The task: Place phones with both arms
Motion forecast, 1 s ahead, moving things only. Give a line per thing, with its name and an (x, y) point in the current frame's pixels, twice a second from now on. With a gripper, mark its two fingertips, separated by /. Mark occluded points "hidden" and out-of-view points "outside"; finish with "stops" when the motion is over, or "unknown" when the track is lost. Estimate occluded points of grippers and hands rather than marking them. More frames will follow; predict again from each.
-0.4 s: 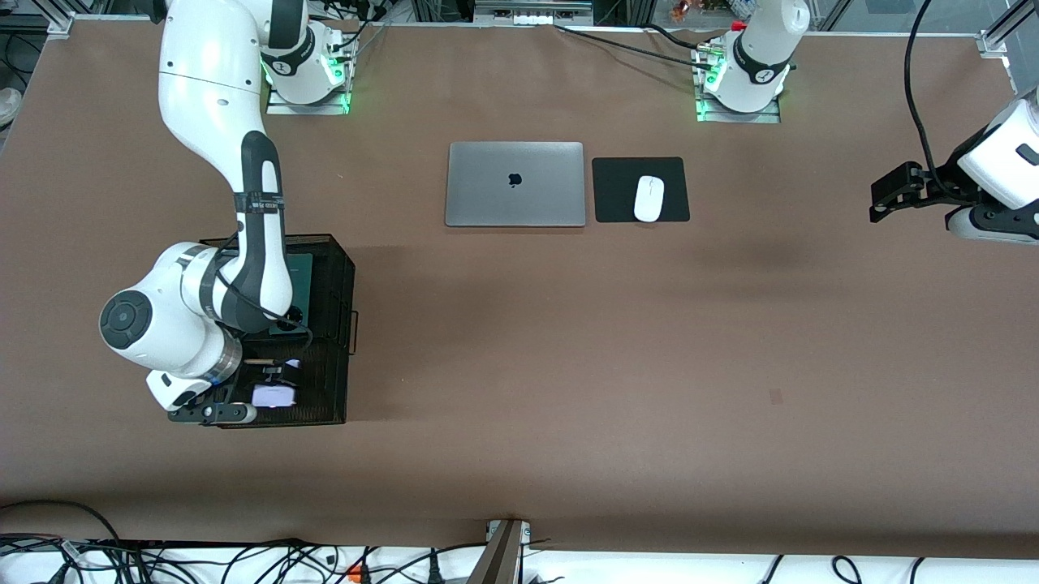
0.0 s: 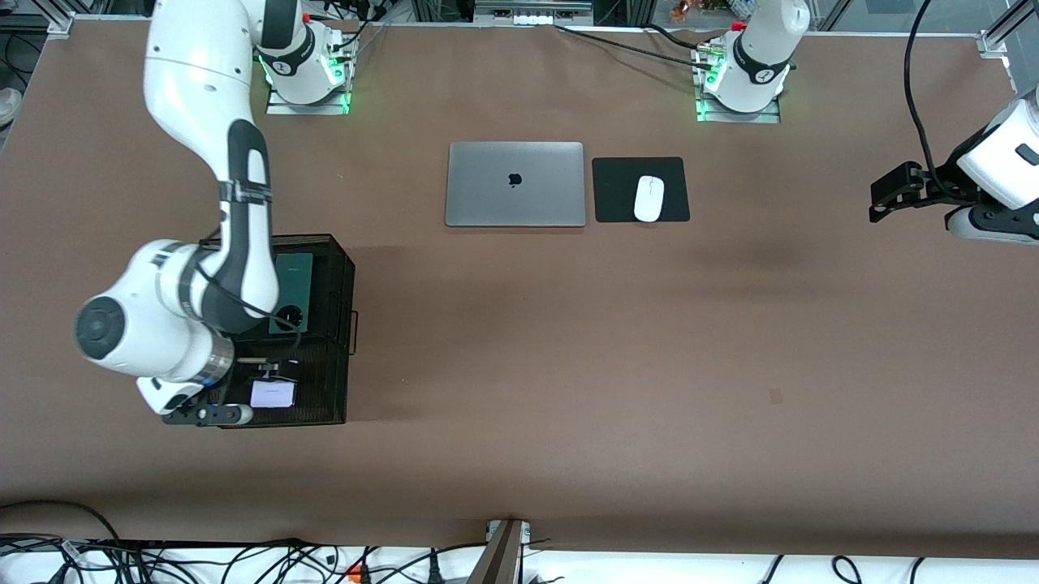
robot's right gripper: (252, 378)/(296, 378) (198, 336)/(246, 340) (165, 312)/(220, 318)

